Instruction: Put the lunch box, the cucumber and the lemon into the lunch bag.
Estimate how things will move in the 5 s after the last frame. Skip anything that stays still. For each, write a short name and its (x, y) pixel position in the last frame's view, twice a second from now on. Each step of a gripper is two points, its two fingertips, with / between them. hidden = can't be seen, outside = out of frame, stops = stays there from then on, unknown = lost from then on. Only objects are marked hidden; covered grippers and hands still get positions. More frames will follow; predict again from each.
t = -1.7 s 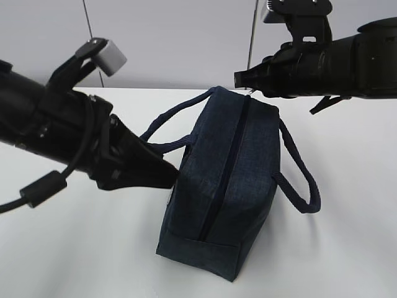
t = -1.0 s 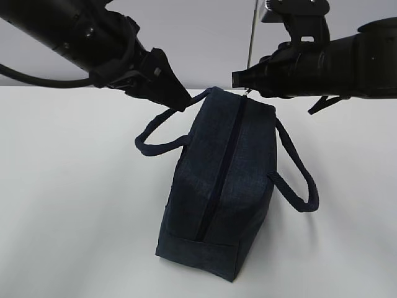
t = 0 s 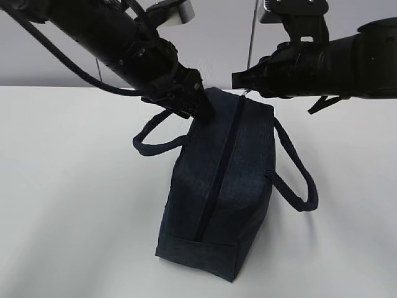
dark blue lunch bag: (219, 183) (211, 183) (204, 182) (197, 181) (186, 173) (184, 172) (179, 163) (179, 160) (179, 160) (174, 165) (164, 178)
robot's left gripper: (190, 110)/(206, 113) (192, 122)/(196, 123) (189, 126)/(189, 126) (183, 124)/(183, 124) (174, 119)/(174, 119) (173, 114)/(173, 114) (172, 102)/(172, 102) (172, 96)/(172, 96) (173, 91)/(173, 91) (172, 92)/(172, 92) (162, 99)/(162, 99)
robot's right gripper: (251, 82)/(251, 82) (250, 82)/(250, 82) (249, 78)/(249, 78) (250, 78)/(250, 78) (248, 79)/(248, 79) (254, 77)/(254, 77) (254, 80)/(254, 80) (253, 84)/(253, 84) (254, 80)/(254, 80) (251, 79)/(252, 79) (253, 68)/(278, 67)

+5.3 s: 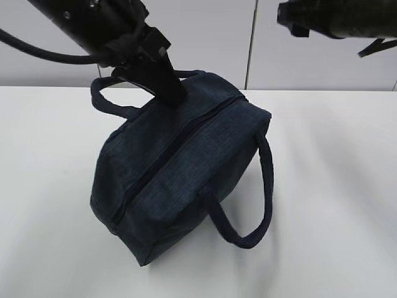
dark blue lunch bag: (178, 165) (203, 119) (212, 140) (205, 142) (200, 143) stops
robot's left gripper: (173, 94)/(173, 94) (192, 51)/(192, 51) (205, 69)/(205, 69) (187, 74)/(194, 70) (168, 84)/(188, 77) (125, 45)/(147, 48) outside outside outside outside outside
robot's right gripper: (278, 20)/(307, 19) outside outside outside outside outside outside outside stops

